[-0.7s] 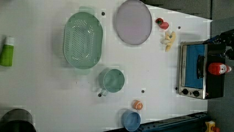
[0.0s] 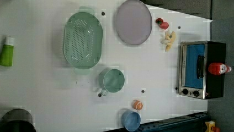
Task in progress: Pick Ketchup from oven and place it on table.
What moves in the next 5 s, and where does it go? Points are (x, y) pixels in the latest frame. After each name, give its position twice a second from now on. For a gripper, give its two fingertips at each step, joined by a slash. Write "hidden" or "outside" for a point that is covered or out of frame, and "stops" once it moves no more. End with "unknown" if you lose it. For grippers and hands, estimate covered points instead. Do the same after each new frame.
red ketchup bottle: (219, 69) (219, 69) (219, 69) (219, 69) (219, 69) (221, 70) (227, 70) hidden (212, 40) (198, 47) (176, 57)
black robot gripper: outside outside outside (223, 61)/(222, 78) (222, 62)/(221, 78) (220, 63)/(220, 77) (226, 62)/(225, 77) outside (199, 43)/(214, 55) (185, 50)/(199, 61) (165, 60)/(177, 69)

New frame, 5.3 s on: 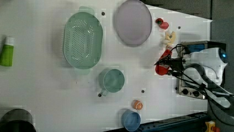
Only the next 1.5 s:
red ketchup bottle: (164, 62) (156, 68) stops
black robot gripper: (154, 65)/(165, 73) (150, 62)/(160, 73) (177, 45)/(186, 59) (209, 32)/(214, 49)

